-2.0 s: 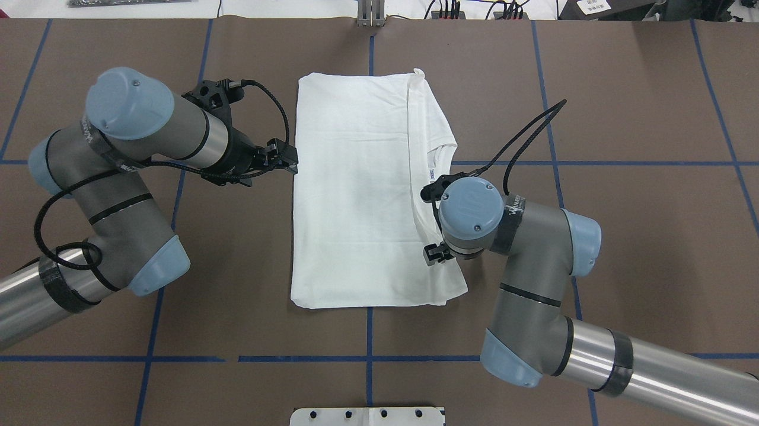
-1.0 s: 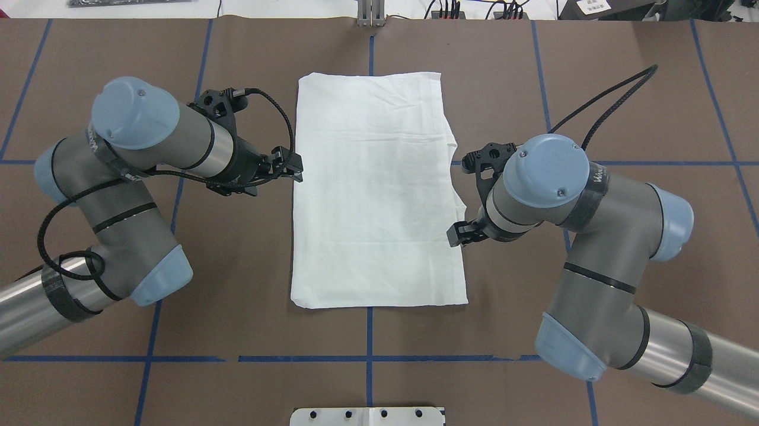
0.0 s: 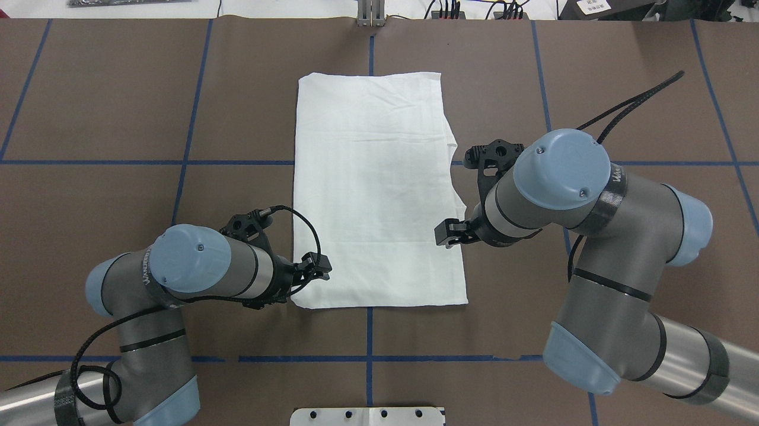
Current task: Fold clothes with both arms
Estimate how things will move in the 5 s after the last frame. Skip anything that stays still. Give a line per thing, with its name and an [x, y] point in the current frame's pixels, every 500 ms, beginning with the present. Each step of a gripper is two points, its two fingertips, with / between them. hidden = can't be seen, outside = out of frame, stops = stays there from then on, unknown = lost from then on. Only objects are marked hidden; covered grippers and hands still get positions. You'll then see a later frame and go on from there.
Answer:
robot's left gripper: [287, 296]/[326, 276] [284, 301]/[323, 281] [292, 300]/[323, 284] [294, 299]/[323, 285] [295, 297]/[322, 283] [298, 295]/[319, 284] [310, 290]/[311, 289] stops
robot's right gripper: [449, 243]/[498, 239] [449, 243]/[498, 239] [449, 242]/[498, 238] [449, 242]/[498, 238] [450, 242]/[499, 238] [450, 242]/[499, 238] [448, 242]/[498, 240] [424, 257]/[473, 270] [414, 261]/[456, 285] [418, 264]/[457, 290] [419, 276]/[458, 301]

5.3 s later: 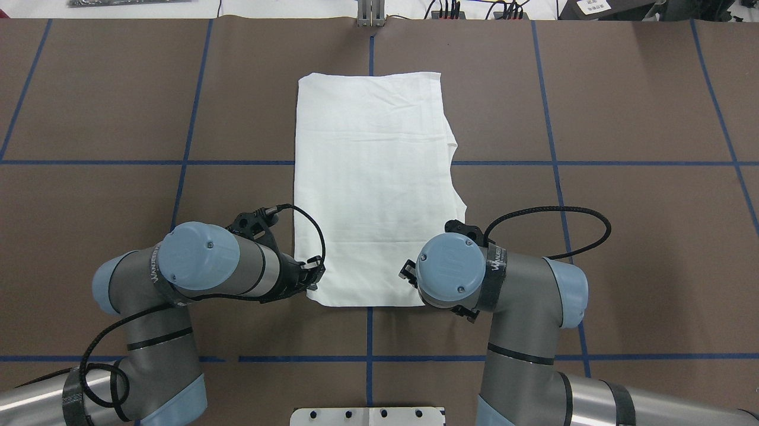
white shirt: [375, 191] [375, 191] [375, 191] [375, 190] [375, 190] [375, 189] [368, 220] [361, 255] [359, 254] [359, 230] [357, 225]
robot's left gripper: [312, 285]/[313, 285] [312, 285]/[313, 284] [312, 285]/[314, 284] [312, 284]/[314, 284] [312, 284]/[313, 284] [313, 283]/[315, 282] [317, 294]/[318, 293] [313, 350]/[314, 349] [300, 358]/[302, 357] [296, 278]/[297, 278] [284, 221]/[285, 220]
robot's right gripper: [418, 285]/[457, 309] [417, 289]/[457, 313] [419, 289]/[458, 313] [420, 290]/[455, 312] [422, 291]/[428, 295] [412, 283]/[415, 285] [418, 294]/[421, 295] [422, 347]/[425, 350] [418, 327]/[422, 329] [408, 265]/[412, 267] [404, 213]/[407, 215]

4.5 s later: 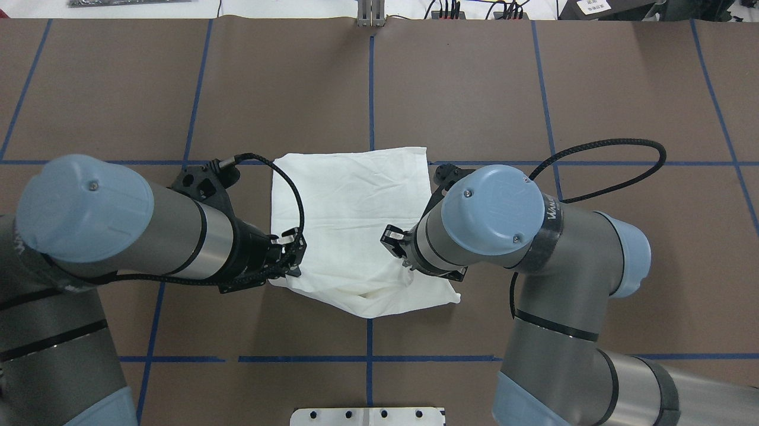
white shirt: [359, 228] [357, 224] [354, 220] [352, 216] [352, 212] [352, 208] stops
robot's left gripper: [294, 271]/[296, 271] [283, 217]/[284, 216] [278, 186]/[280, 185] [277, 175]/[278, 175] [281, 167]/[282, 166] [275, 163]/[286, 156] [252, 152]/[287, 128] [218, 132]/[258, 113] [102, 97]/[149, 97] outside outside
robot's right gripper: [408, 261]/[412, 263] [402, 210]/[406, 212] [382, 178]/[385, 180] [390, 169]/[393, 170] [386, 162]/[389, 164] [387, 159]/[392, 161] [370, 144]/[404, 163] [376, 138]/[419, 153] [508, 101]/[557, 101] [685, 105]/[732, 91] [750, 139]/outside

